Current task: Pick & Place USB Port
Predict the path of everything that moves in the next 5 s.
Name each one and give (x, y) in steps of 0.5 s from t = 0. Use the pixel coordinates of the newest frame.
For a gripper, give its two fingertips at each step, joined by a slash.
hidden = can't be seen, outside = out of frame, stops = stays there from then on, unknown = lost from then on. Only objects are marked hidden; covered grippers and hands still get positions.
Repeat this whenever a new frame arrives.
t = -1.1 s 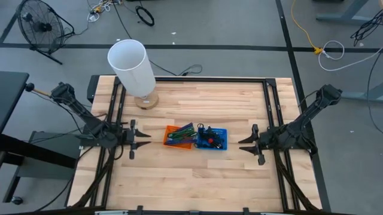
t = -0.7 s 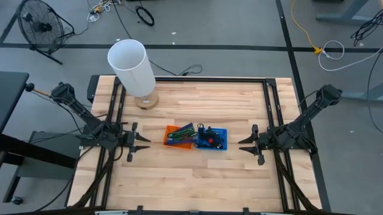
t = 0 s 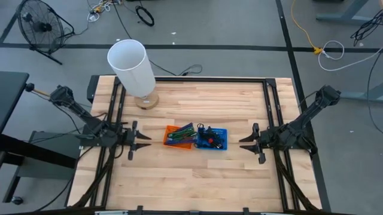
robot's left gripper: (151, 139)/(151, 144) (151, 121)/(151, 126) (146, 106)/(148, 109) (142, 98)/(144, 101) (139, 94)/(142, 96) (137, 93)/(140, 95) (137, 93)/(140, 95) (138, 93)/(141, 95) (145, 104)/(147, 107) (151, 127)/(150, 132) (150, 128)/(149, 132)
robot's right gripper: (240, 147)/(239, 142) (241, 135)/(241, 130) (243, 124)/(244, 120) (244, 111)/(245, 108) (246, 104)/(249, 101) (247, 104)/(249, 101) (240, 129)/(240, 124) stops

